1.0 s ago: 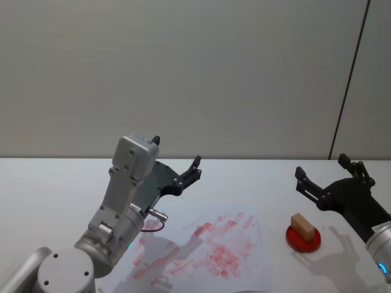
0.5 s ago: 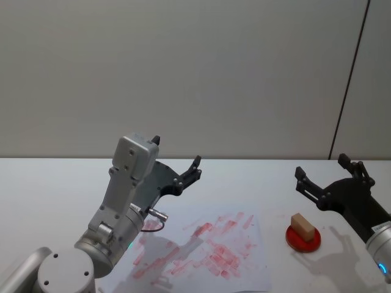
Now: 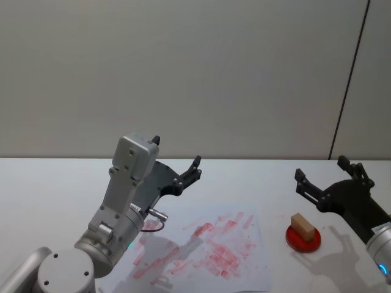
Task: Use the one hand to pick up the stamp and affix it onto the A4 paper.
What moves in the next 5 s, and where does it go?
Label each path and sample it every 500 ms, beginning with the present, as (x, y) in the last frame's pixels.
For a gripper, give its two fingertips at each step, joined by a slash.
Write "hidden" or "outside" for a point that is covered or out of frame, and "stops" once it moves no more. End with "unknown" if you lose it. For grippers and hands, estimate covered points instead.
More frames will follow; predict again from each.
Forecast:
wooden block stamp: (302, 227) (302, 227) (302, 227) (302, 227) (302, 227) (302, 226) (291, 218) (265, 214) (254, 221) (250, 228) (250, 231)
robot's right gripper: (300, 174)/(340, 161) (300, 196)/(336, 181) (297, 218)/(329, 201) (289, 228)/(319, 210) (288, 230)/(308, 217) (295, 225)/(302, 221) (284, 217)/(291, 212) (259, 214)/(265, 209) (247, 221)/(253, 216) (244, 228)/(250, 223) (244, 232)/(250, 226)

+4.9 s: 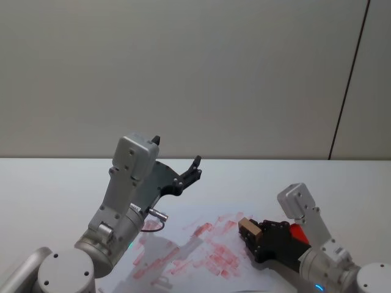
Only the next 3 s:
wooden block stamp: (250, 231) (250, 231) (258, 215) (278, 199) (294, 212) (303, 220) (303, 225)
robot's right gripper: (244, 231)/(250, 226) (244, 233)/(250, 227) (251, 208)/(258, 203) (273, 197)/(280, 192) (288, 210)/(295, 206) (297, 218)/(304, 214) (293, 223)/(311, 211)

